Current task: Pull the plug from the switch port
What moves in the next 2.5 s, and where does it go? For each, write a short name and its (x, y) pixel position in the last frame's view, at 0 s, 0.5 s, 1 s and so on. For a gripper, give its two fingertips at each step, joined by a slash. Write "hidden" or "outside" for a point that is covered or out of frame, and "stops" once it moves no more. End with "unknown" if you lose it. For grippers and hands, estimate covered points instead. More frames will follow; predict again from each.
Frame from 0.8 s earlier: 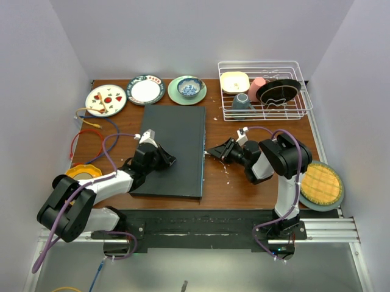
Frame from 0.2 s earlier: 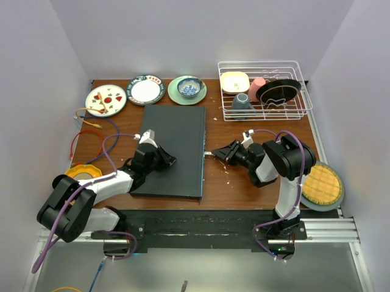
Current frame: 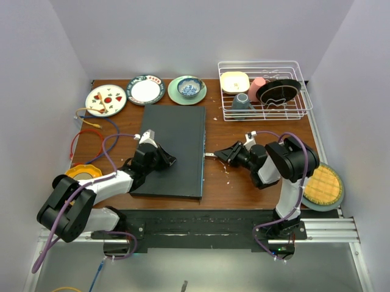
small silver plug: (211, 155) (220, 144) (240, 146) (253, 151) (248, 158) hidden
robot's right gripper: (215, 153)/(217, 154) (224, 143)/(226, 144) (248, 142)/(250, 144) (257, 146)/(262, 151) (230, 140)/(237, 143) (212, 147)/(218, 147)

